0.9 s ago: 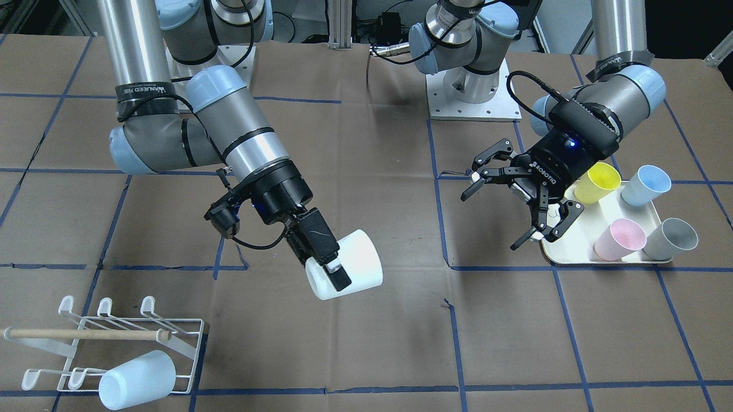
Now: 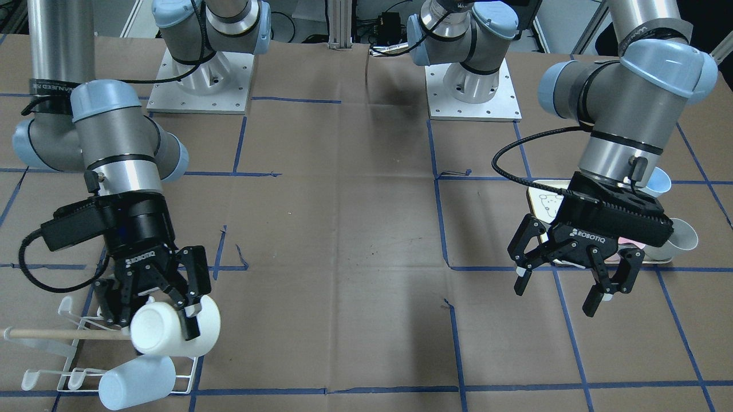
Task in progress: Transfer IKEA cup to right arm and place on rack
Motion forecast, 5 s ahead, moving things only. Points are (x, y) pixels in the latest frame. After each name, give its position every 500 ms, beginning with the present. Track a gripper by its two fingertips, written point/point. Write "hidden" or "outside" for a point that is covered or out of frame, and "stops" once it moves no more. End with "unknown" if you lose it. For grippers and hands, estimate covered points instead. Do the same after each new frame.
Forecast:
white cup: (175, 327) (114, 345) (52, 362) (1, 377) (8, 377) (16, 377) (26, 378) (42, 382) (53, 385) stops
robot's left gripper: (583, 312)/(520, 293) (578, 236)/(521, 231) (552, 176)/(496, 176) (547, 173)/(491, 170) (547, 178)/(491, 176) stops
robot's right gripper: (193, 337)/(152, 350) (61, 365)/(5, 371) outside outside outside (14, 402)/outside (20, 398)/outside (28, 394)/outside (22, 387)/outside (69, 339)/outside (150, 233)/(90, 233)

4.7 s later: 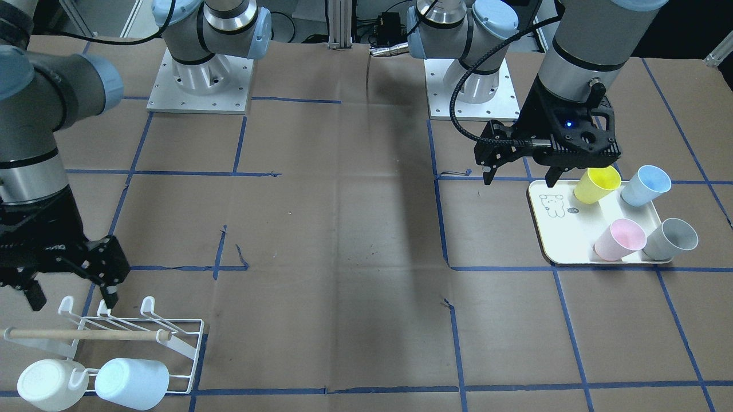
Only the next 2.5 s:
robot's right gripper: (107, 306)/(40, 307) (168, 189)/(110, 188) (181, 130)/(122, 128) (185, 117)/(125, 116) (206, 118)/(148, 117) (208, 120)/(150, 119)

